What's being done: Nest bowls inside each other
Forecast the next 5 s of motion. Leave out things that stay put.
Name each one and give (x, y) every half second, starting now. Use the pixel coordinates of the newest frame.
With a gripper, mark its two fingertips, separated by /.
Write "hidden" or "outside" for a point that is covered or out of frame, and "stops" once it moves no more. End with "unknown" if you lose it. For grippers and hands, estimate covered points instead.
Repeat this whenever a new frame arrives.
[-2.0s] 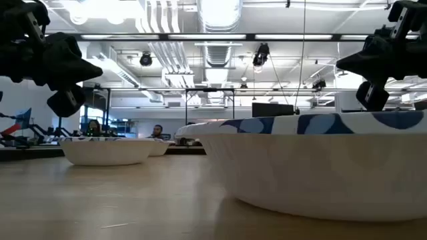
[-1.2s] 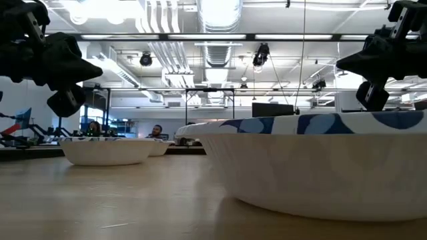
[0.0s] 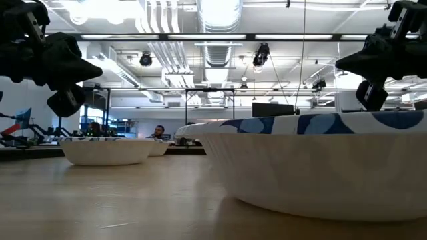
robot's left gripper: (98, 81)/(98, 81) (98, 81)/(98, 81) (98, 81)/(98, 81) (98, 81)/(98, 81) (98, 81)/(98, 81) (98, 81)/(98, 81) (104, 26)/(104, 26) outside outside outside (169, 8)/(169, 8)
robot's right gripper: (335, 66)/(335, 66) (326, 66)/(326, 66) (316, 86)/(316, 86) (291, 55)/(291, 55) (241, 9)/(241, 10) outside (317, 51)/(317, 51) (344, 53)/(344, 53) outside outside (353, 61)/(356, 65)

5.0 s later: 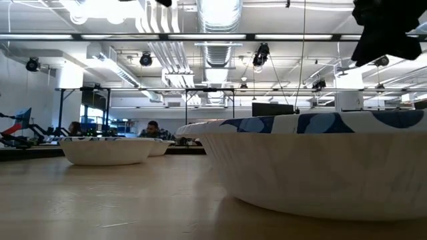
white paper bowl with blue pattern: hidden hidden hidden hidden hidden hidden hidden hidden (256, 47) (235, 65) (245, 98)
robot's left gripper: (169, 8)/(169, 8) (175, 13)/(175, 13) (169, 7)/(169, 7) (165, 14)/(165, 14) (163, 21)/(163, 21) (163, 22)/(163, 22) (163, 22)/(163, 22) (163, 23)/(163, 23) (151, 20)/(151, 20) (139, 10)/(139, 10) (136, 27)/(136, 27)
robot's right gripper: (353, 61)/(356, 65) (347, 93)/(345, 96) (351, 119)/(341, 120) (361, 137)/(351, 137) (351, 141)/(342, 140) (356, 151)/(349, 151) (362, 141)/(360, 141) (327, 93)/(326, 94) (259, 50)/(260, 52) (256, 81)/(258, 83) (266, 105)/(267, 106)

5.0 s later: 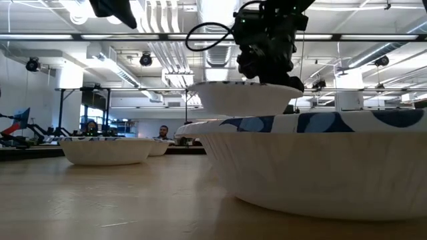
white paper bowl with blue pattern: (245, 98) (244, 135) hidden hidden hidden hidden hidden hidden hidden hidden hidden
robot's left gripper: (136, 27)/(136, 27) (137, 26)/(137, 26) (140, 23)/(140, 23) (143, 21)/(143, 21) (141, 27)/(141, 27) (148, 32)/(148, 32) stops
robot's right gripper: (266, 105)/(267, 106) (272, 123)/(273, 124) (270, 128)/(272, 129) (267, 120)/(272, 124) (315, 91)/(319, 93) (332, 94)/(335, 101) (336, 117)/(339, 124) (340, 132)/(344, 138) (345, 141)/(350, 147) (346, 138)/(350, 144) (347, 137)/(351, 142)

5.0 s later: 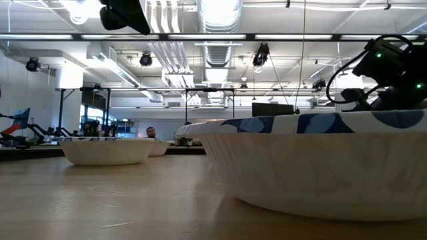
robot's left gripper: (149, 32)/(149, 32) (150, 31)/(150, 31) (150, 31)/(150, 31) (150, 30)/(150, 30) (149, 28)/(149, 28) (152, 27)/(152, 27) (154, 24)/(154, 24) stops
robot's right gripper: (347, 137)/(351, 142) (342, 134)/(345, 139) (340, 136)/(349, 148) (336, 139)/(342, 147) (328, 132)/(331, 135) (315, 103)/(317, 106) (317, 109)/(320, 112) (331, 126)/(340, 134) (343, 134)/(353, 143) (342, 138)/(350, 145) (330, 146)/(333, 149)

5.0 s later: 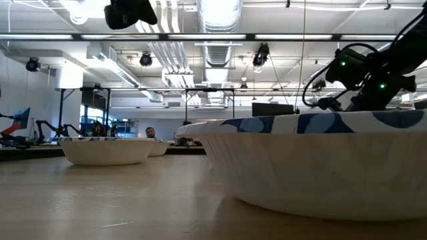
white paper bowl with blue pattern: hidden (292, 122) (269, 53) (248, 60) (249, 110) (255, 125) hidden hidden hidden hidden hidden
robot's left gripper: (155, 22)/(155, 22) (155, 22)/(155, 22) (156, 21)/(156, 21) (161, 16)/(161, 16) (160, 15)/(160, 15) (160, 15)/(160, 15) (160, 15)/(160, 15) (144, 29)/(144, 29) (66, 84)/(66, 84) (41, 117)/(41, 117) (26, 142)/(53, 130)
robot's right gripper: (330, 146)/(333, 149) (318, 126)/(318, 126) (292, 65)/(292, 65) (276, 70)/(276, 70) (272, 108)/(272, 108) (272, 114)/(275, 117) (261, 89)/(268, 96) (275, 107)/(279, 110) (280, 72)/(283, 75) (304, 58)/(306, 62) (303, 56)/(305, 60)

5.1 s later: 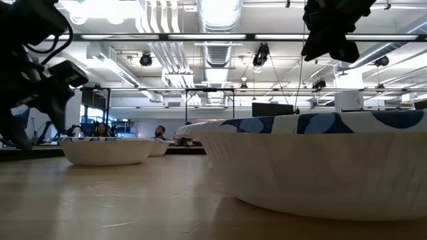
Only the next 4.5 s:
white paper bowl with blue pattern: (107, 151) (115, 151) (128, 146) (165, 102) (202, 57) (250, 49) (267, 105) (258, 135) hidden hidden
robot's left gripper: (33, 146)/(64, 130) (69, 148)/(95, 129) (86, 135)/(95, 127) (99, 122)/(99, 122) (136, 56)/(136, 56) (202, 73)/(202, 73) (212, 105)/(212, 105) (204, 120)/(204, 120) (200, 103)/(212, 87) (190, 98)/(205, 79)
robot's right gripper: (303, 56)/(305, 60) (305, 54)/(307, 58) (305, 54)/(307, 58) (305, 54)/(307, 58) (307, 55)/(308, 59) (331, 46)/(332, 50) (342, 29)/(342, 34) stops

